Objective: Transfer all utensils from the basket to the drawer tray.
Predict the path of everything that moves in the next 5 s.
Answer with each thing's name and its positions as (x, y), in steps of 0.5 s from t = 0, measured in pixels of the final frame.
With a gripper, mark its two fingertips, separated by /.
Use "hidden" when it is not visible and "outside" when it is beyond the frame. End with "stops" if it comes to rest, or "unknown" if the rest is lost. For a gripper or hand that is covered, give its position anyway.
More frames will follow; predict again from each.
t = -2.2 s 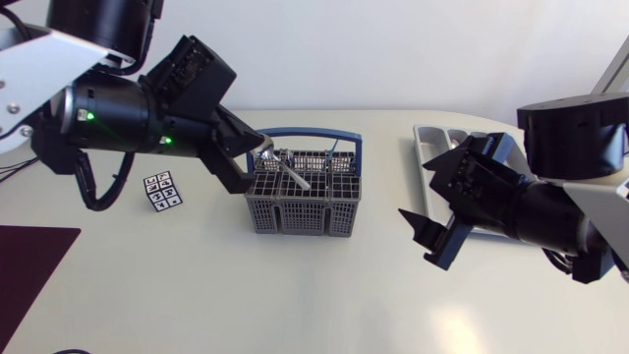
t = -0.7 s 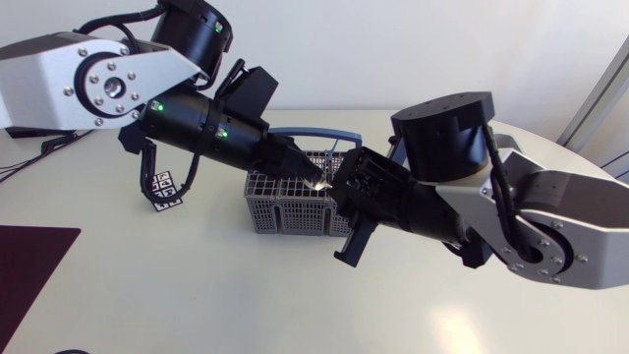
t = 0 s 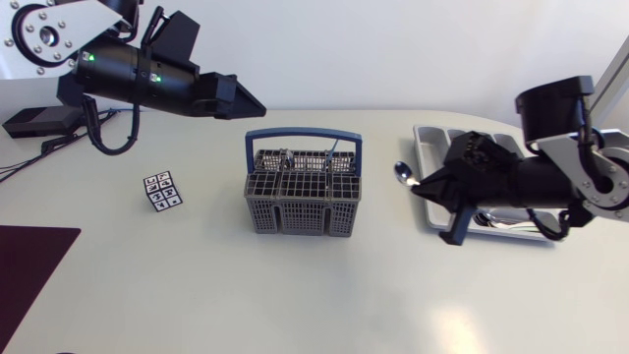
gray cutlery basket with blue handle: (303, 187) (303, 187) (303, 187) (303, 187) (303, 187) (303, 187) (302, 187) (291, 196) (284, 203) stops
metal spoon: (425, 191) (498, 216) (507, 222) (510, 223) stops
metal spoon: (290, 174) (290, 174) (290, 174) (290, 174) (290, 174) (290, 174) (289, 174) (285, 178) (281, 182) stops
blue chopstick: (344, 180) (344, 180) (344, 180) (344, 180) (344, 180) (344, 180) (343, 181) (330, 194) (320, 203) (320, 201) (346, 171)
blue chopstick: (325, 169) (325, 169) (325, 169) (325, 169) (325, 169) (325, 169) (325, 170) (320, 179) (315, 186) stops
robot's left gripper: (256, 111)/(256, 111) (225, 125)/(248, 129) (215, 144)/(238, 150) (207, 171)/(228, 181) (214, 201)/(232, 213) (221, 192)/(239, 208) (225, 188)/(243, 206) (220, 199)/(238, 215) (209, 190)/(228, 206) (210, 187)/(229, 205) (215, 188)/(234, 208)
robot's right gripper: (412, 193)/(412, 192) (485, 220)/(485, 220) (502, 225)/(505, 212) (477, 208)/(490, 174) (385, 164)/(405, 139) (358, 151)/(376, 132) (354, 152)/(366, 139) (348, 182)/(358, 166) (335, 191)/(343, 176) (337, 186)/(338, 185) (348, 158)/(348, 158)

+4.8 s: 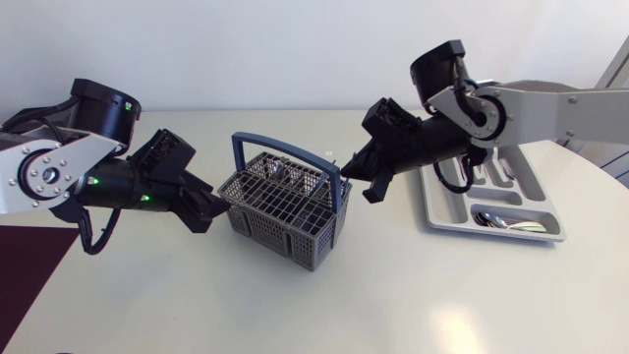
metal spoon: (280, 185) (280, 185) (280, 185) (280, 185) (280, 185) (281, 183) (281, 182) (285, 183) (298, 191) stops
blue chopstick: (323, 198) (379, 132) (456, 134) (451, 174) (437, 201) (437, 201) (437, 201) (436, 202) (436, 202) (436, 202) hidden
blue chopstick: (316, 190) (316, 190) (316, 190) (316, 190) (316, 190) (316, 189) (316, 188) (315, 193) (310, 214) (306, 219) (306, 219)
robot's left gripper: (213, 189)/(231, 207) (216, 188)/(235, 207) (220, 189)/(239, 209) (220, 189)/(238, 209) (220, 189)/(238, 209) (211, 190)/(230, 209) (206, 204)/(222, 217) (216, 186)/(233, 196) (239, 174)/(254, 183) (224, 160)/(241, 171) (212, 167)/(231, 183)
robot's right gripper: (342, 176)/(342, 175) (376, 122)/(376, 121) (454, 123)/(454, 122) (453, 156)/(453, 156) (441, 172)/(446, 172) (416, 164)/(432, 161) (363, 166)/(369, 163) (345, 199)/(346, 199) (335, 234)/(335, 234) (341, 233)/(353, 209) (319, 221)/(329, 199)

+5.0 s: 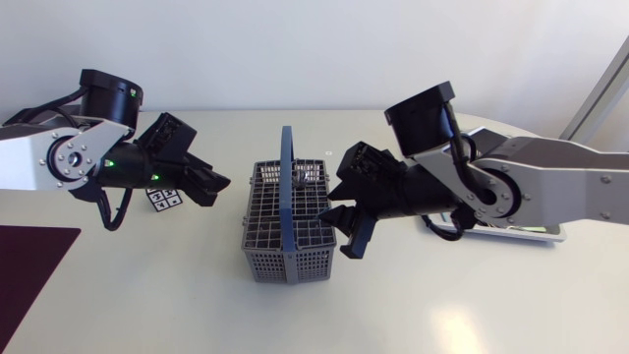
blue chopstick: (306, 219) (306, 219) (329, 214) (353, 208) (376, 203) (380, 198) (380, 148) (370, 105) (361, 113) (366, 114) (390, 113)
robot's left gripper: (212, 167)/(231, 183) (217, 171)/(236, 188) (244, 161)/(266, 199) (306, 193)/(322, 245) (344, 187)/(358, 233) (352, 195)/(358, 212) (352, 185)/(354, 188) (363, 159)/(365, 161) (362, 162)/(364, 163) (363, 163)/(365, 164) (335, 144)/(363, 155)
robot's right gripper: (319, 221)/(329, 199) (321, 215)/(322, 213) (349, 202)/(349, 202) (396, 191)/(397, 191) (417, 193)/(417, 193) (420, 188)/(420, 188) (429, 158)/(445, 128) (374, 149)/(398, 124) (353, 133)/(366, 124) (346, 133)/(348, 132) (383, 129)/(384, 129)

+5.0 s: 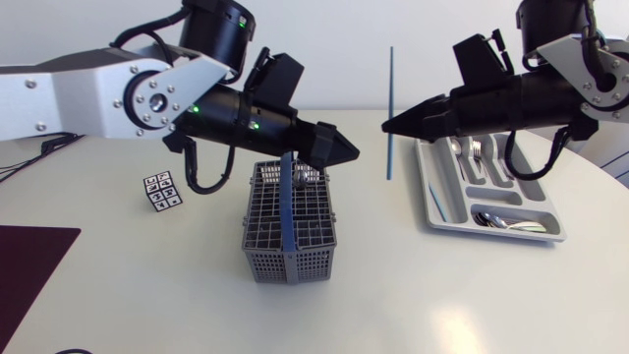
gray cutlery basket with blue handle: (289, 213) (289, 213) (289, 213) (289, 214) (291, 214) (294, 214) (290, 218) (285, 220) (294, 225) (304, 230) (319, 234)
metal spoon: (302, 195) (302, 195) (302, 195) (302, 195) (302, 195) (304, 194) (303, 198) (304, 201) (311, 206) (318, 210) (331, 214)
blue chopstick: (390, 113) (444, 159) (433, 187) stops
robot's left gripper: (335, 144)/(363, 155) (275, 126)/(308, 156) (247, 186)/(271, 229) (235, 235)/(251, 277) (249, 247)/(261, 280) (255, 257)/(265, 283) (247, 245)/(258, 269) (219, 229)/(233, 249) (219, 206)/(233, 223) (215, 200)/(230, 218) (246, 221)/(258, 243)
robot's right gripper: (383, 129)/(384, 129) (438, 165)/(439, 166) (433, 183)/(444, 185) (405, 153)/(423, 151) (344, 148)/(354, 146) (316, 153)/(317, 152) (323, 175)/(323, 175) (340, 186)/(340, 186) (356, 212)/(357, 212) (361, 192)/(371, 186) (350, 206)/(362, 201)

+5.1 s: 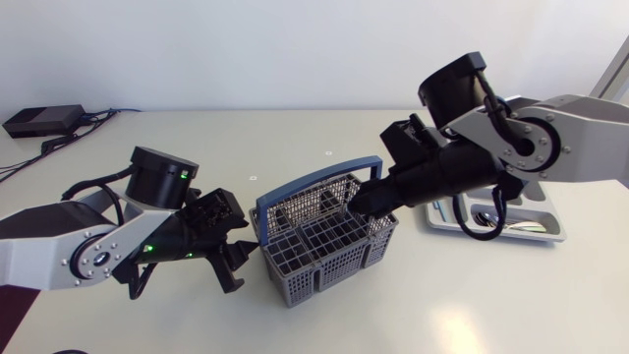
metal spoon: (334, 215) (334, 215) (334, 215) (352, 203) (370, 191) (393, 185) (436, 198) (479, 211) (507, 221) stops
robot's left gripper: (249, 224)/(261, 246) (242, 217)/(255, 240) (240, 215)/(253, 239) (239, 217)/(252, 241) (239, 216)/(252, 241) (239, 216)/(252, 241) (239, 216)/(252, 240) (239, 216)/(252, 241) (237, 217)/(250, 241) (237, 217)/(250, 241) (240, 222)/(253, 247)
robot's right gripper: (347, 211)/(361, 205) (337, 219)/(352, 214) (342, 216)/(343, 215) (344, 201)/(344, 201) (354, 192)/(354, 192) (418, 156)/(418, 156) (525, 165)/(525, 165) (529, 207)/(529, 207) (504, 217)/(518, 214) (482, 180)/(524, 170) (415, 199)/(422, 196)

